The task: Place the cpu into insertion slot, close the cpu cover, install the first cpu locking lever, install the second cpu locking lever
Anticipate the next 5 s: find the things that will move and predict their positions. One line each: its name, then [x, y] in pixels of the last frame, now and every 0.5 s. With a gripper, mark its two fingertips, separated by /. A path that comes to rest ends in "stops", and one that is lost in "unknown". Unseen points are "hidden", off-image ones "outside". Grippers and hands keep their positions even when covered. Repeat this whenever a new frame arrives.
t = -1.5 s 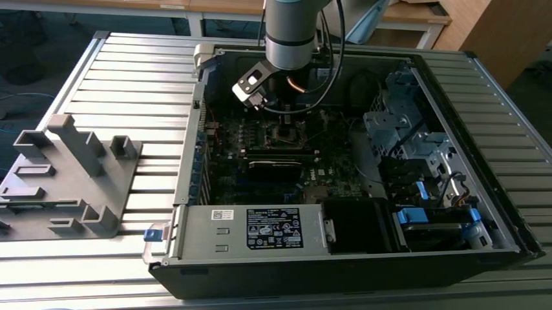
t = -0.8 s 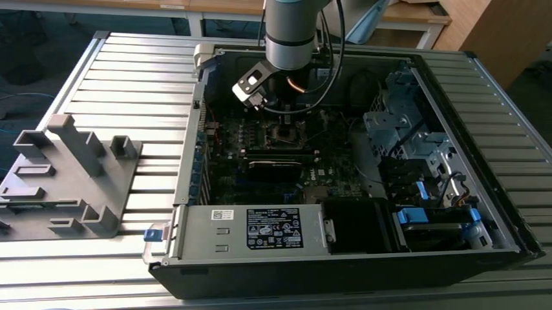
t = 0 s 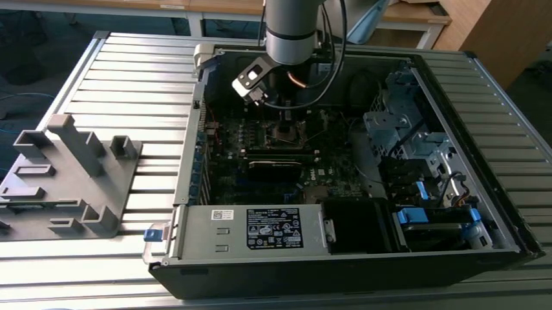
gripper: [287, 131]/[287, 131] [287, 128]/[287, 128] [287, 126]/[287, 126] [287, 124]/[287, 124] [287, 124]/[287, 124] [287, 124]/[287, 124] [287, 124]/[287, 124] [288, 121]/[288, 121] [288, 118]/[288, 118] stops

